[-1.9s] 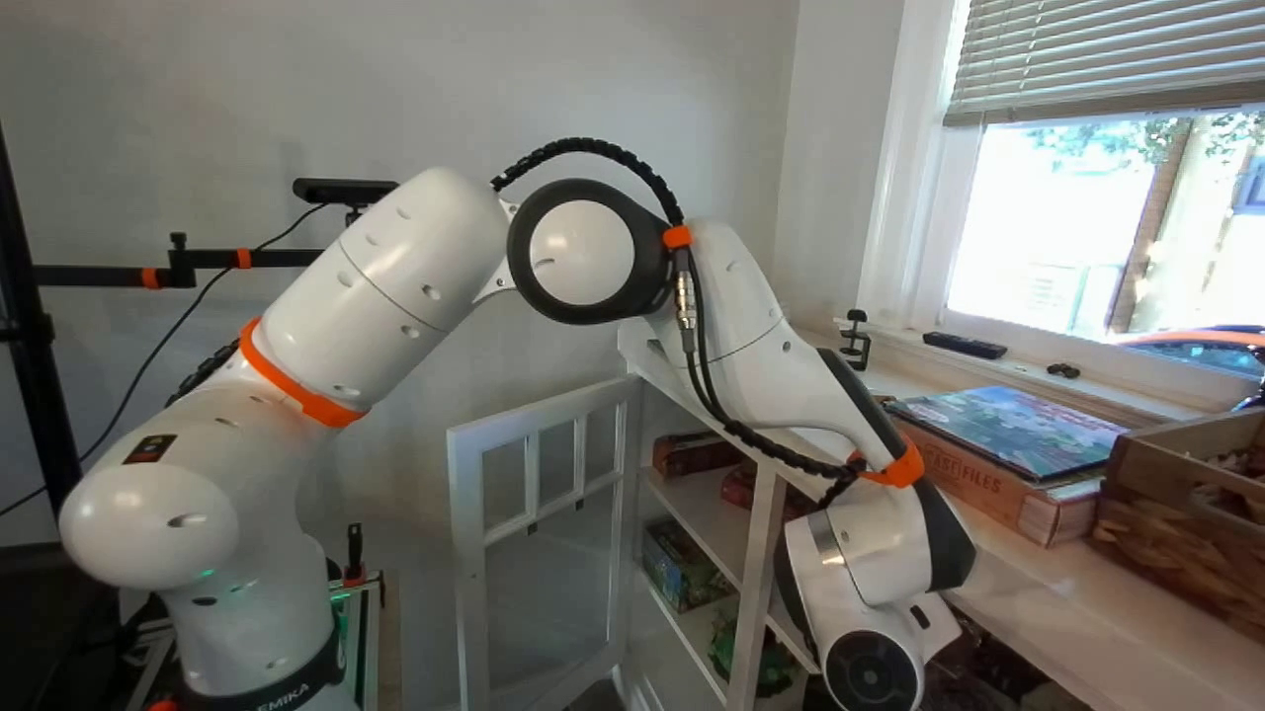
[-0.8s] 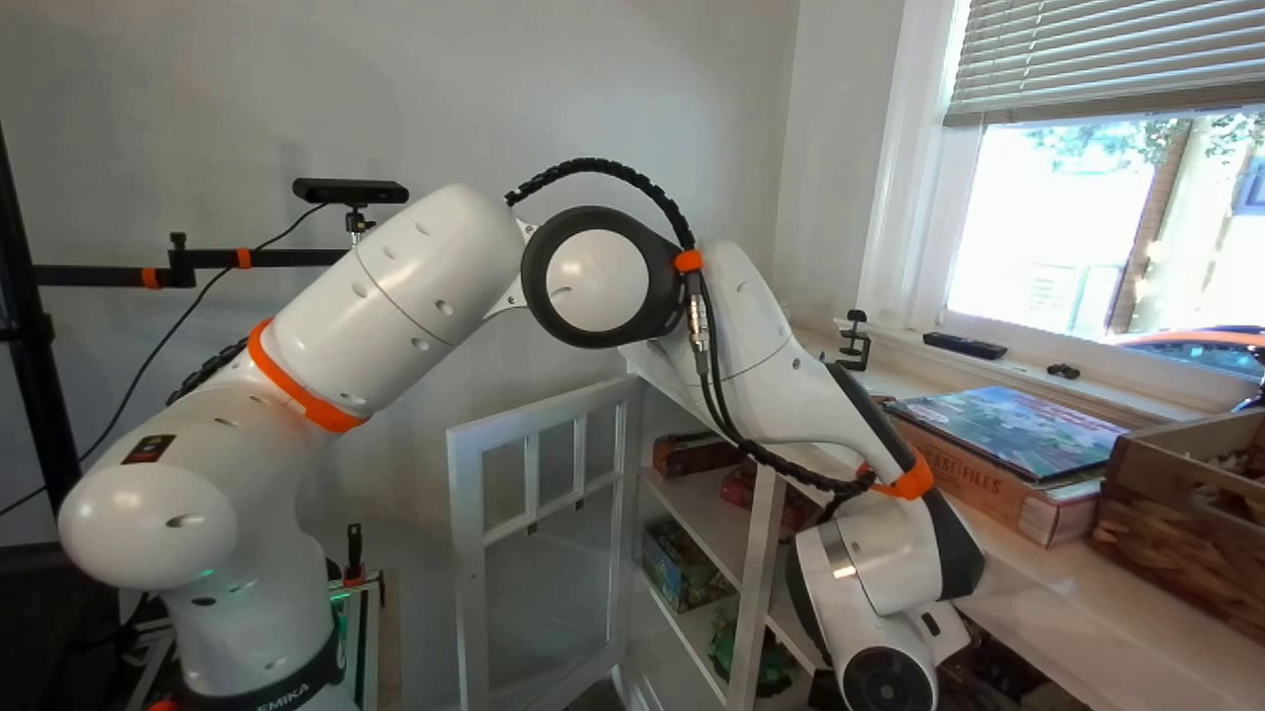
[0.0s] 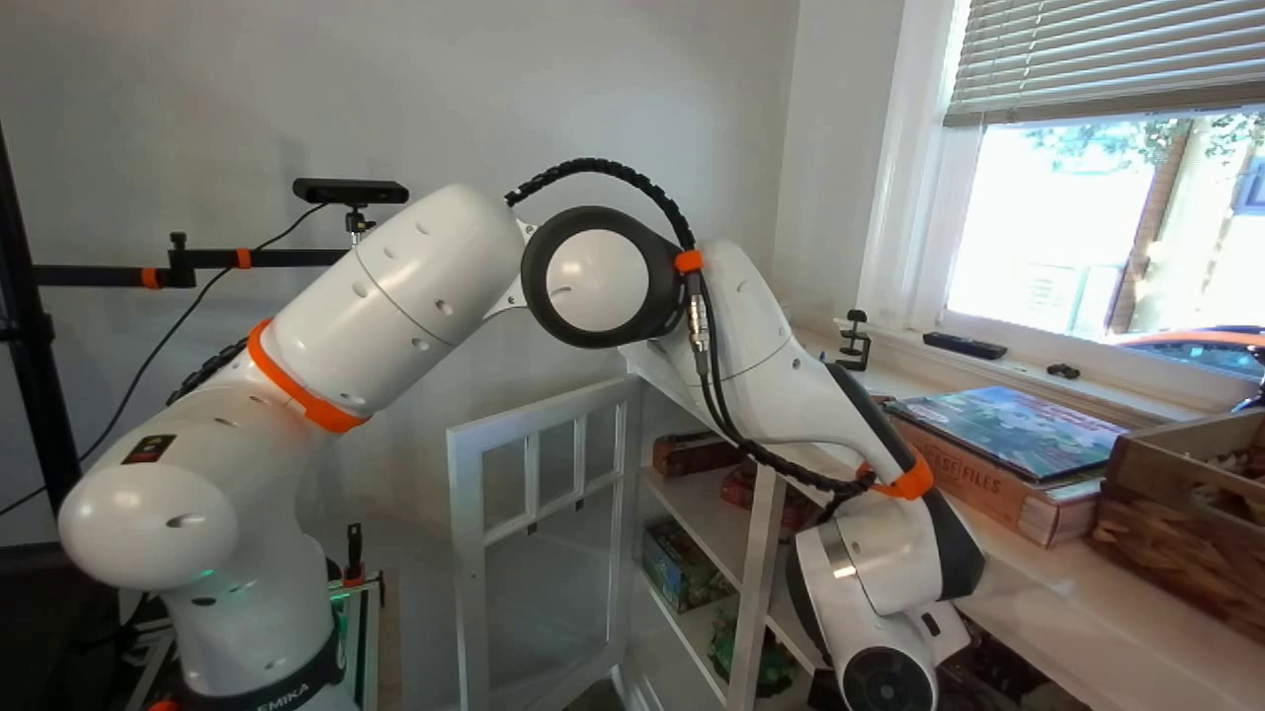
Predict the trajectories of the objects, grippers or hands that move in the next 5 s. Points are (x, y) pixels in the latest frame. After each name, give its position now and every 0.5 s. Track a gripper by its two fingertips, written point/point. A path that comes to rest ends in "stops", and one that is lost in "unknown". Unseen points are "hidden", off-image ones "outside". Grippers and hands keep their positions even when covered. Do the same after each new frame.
gripper: (885, 615)/(855, 604) (903, 624)/(840, 599) (902, 625)/(839, 601) (906, 633)/(841, 613) (919, 637)/(852, 623) (926, 648)/(857, 633) (925, 649)/(855, 633) (933, 666)/(862, 644) (893, 693)/(826, 660) (870, 709)/(808, 666) outside/(803, 680)

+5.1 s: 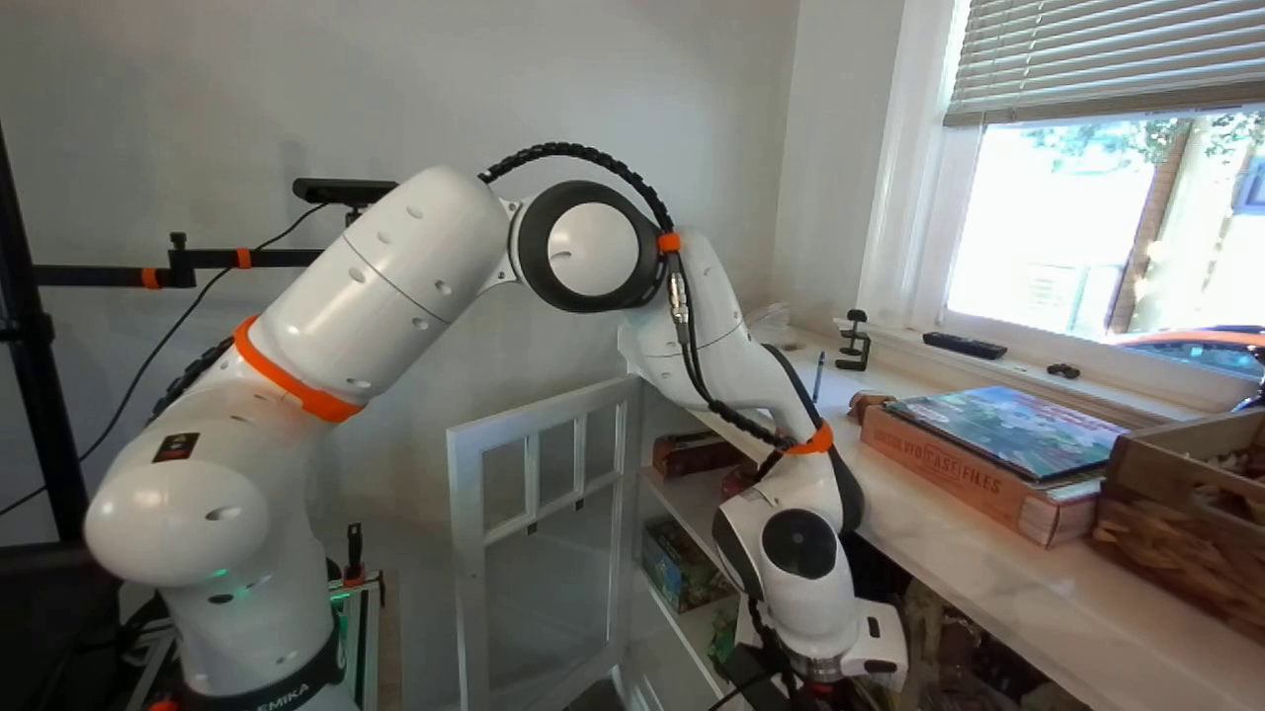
gripper: outside/(805, 687) outside/(827, 709) outside outside/(828, 704) outside/(824, 700) outside/(822, 701) outside/(825, 706) outside/(794, 703) outside/(785, 698) outside/(776, 675) (808, 703)/(764, 651)

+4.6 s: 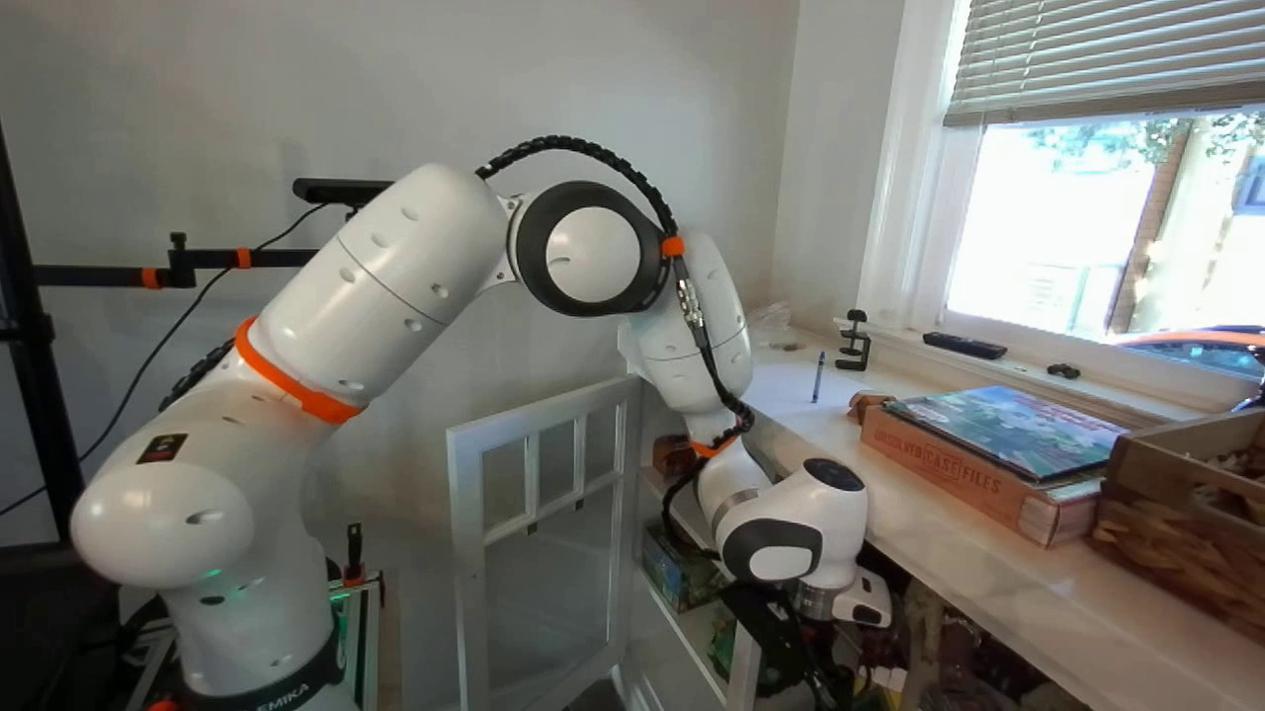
gripper: outside/(773, 668) (806, 700)/(764, 650) (812, 695)/(792, 677) (821, 691)/(820, 691) (824, 693)/(824, 693) (832, 698)/(831, 697) outside outside (852, 700)/(852, 700) (835, 675)/(835, 675) (835, 675)/(834, 675)

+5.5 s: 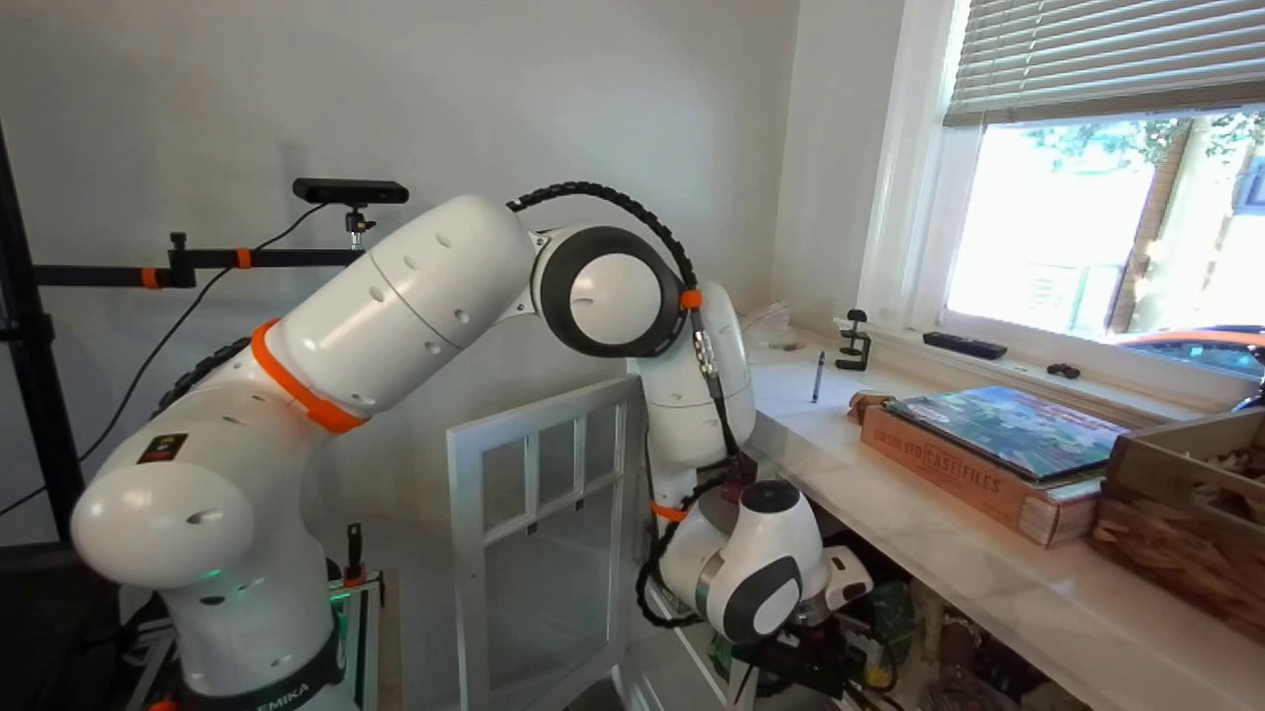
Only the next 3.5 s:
gripper: (828, 685)/(827, 685) (798, 695)/(797, 695) (766, 638)/(765, 638) (751, 600)/(750, 600) (772, 563)/(771, 563) (786, 563)/(769, 550) (793, 570)/(748, 533) (793, 567)/(744, 526)

